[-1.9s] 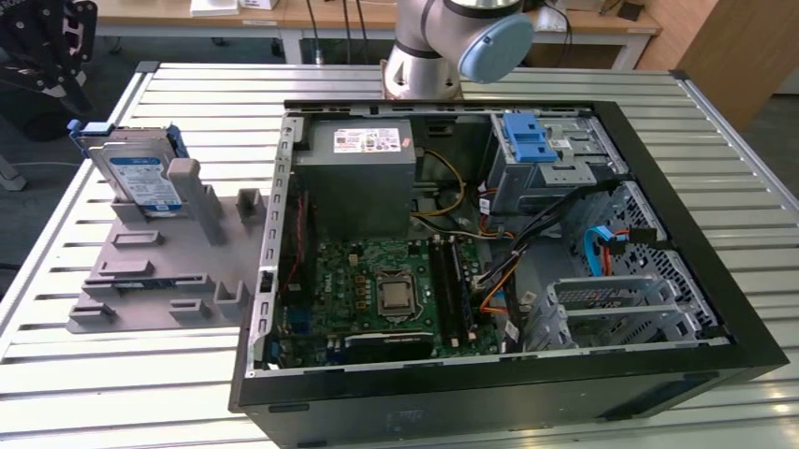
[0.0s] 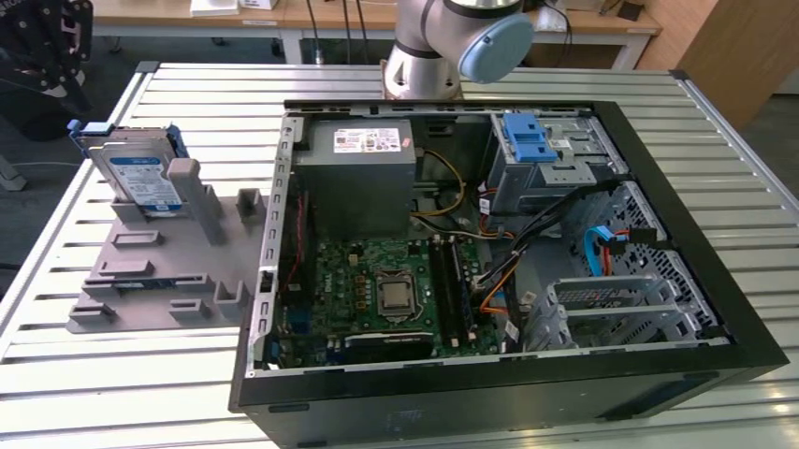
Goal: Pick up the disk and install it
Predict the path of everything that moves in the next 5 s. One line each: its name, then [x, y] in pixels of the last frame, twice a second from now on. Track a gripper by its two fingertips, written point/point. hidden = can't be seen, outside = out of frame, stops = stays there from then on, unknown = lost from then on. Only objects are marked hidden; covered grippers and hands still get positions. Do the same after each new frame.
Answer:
black robot gripper: [82, 111]/[89, 104] [82, 111]/[89, 104] [82, 111]/[89, 104] [82, 111]/[89, 104] [82, 111]/[89, 104] [82, 112]/[89, 105] [79, 117]/[91, 103] [76, 123]/[94, 101] [72, 130]/[97, 99] [69, 135]/[100, 98] [72, 137]/[102, 99]

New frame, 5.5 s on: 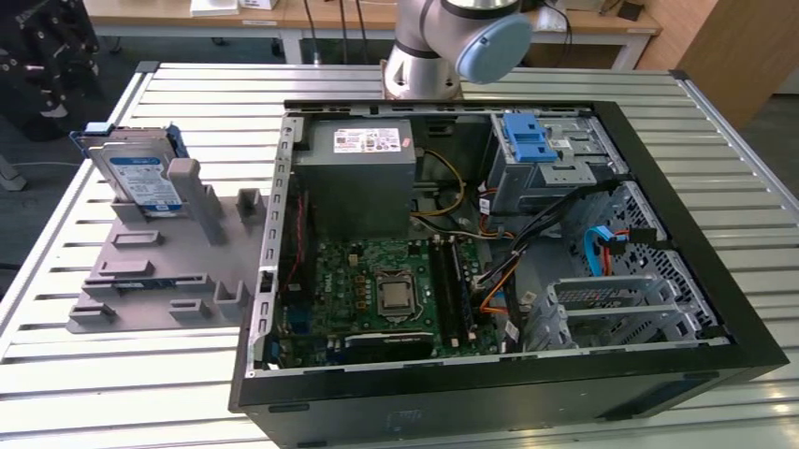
black robot gripper: [75, 140]/[104, 101] [76, 141]/[105, 103] [78, 143]/[105, 105] [79, 145]/[106, 106] [81, 147]/[107, 109] [82, 150]/[109, 111] [84, 151]/[109, 112] [85, 152]/[110, 114] stops

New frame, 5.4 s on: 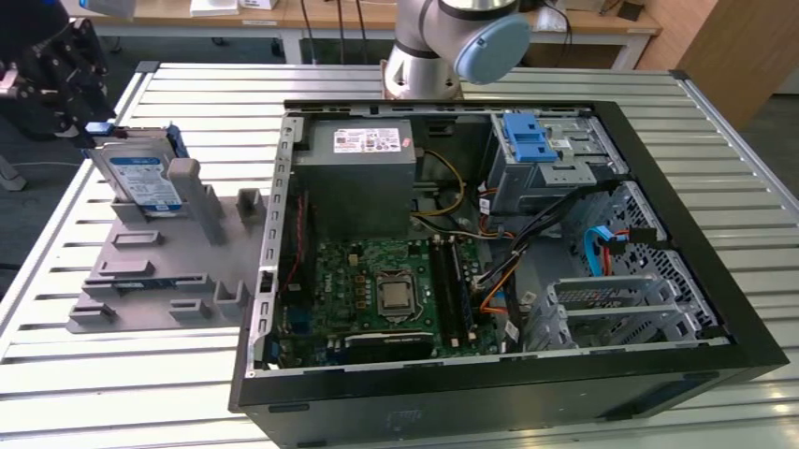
black robot gripper: [90, 156]/[114, 118] [92, 157]/[115, 121] [94, 159]/[117, 123] [96, 160]/[118, 125] [98, 161]/[119, 126] [99, 162]/[120, 127] [101, 163]/[121, 128] [103, 164]/[122, 129] stops

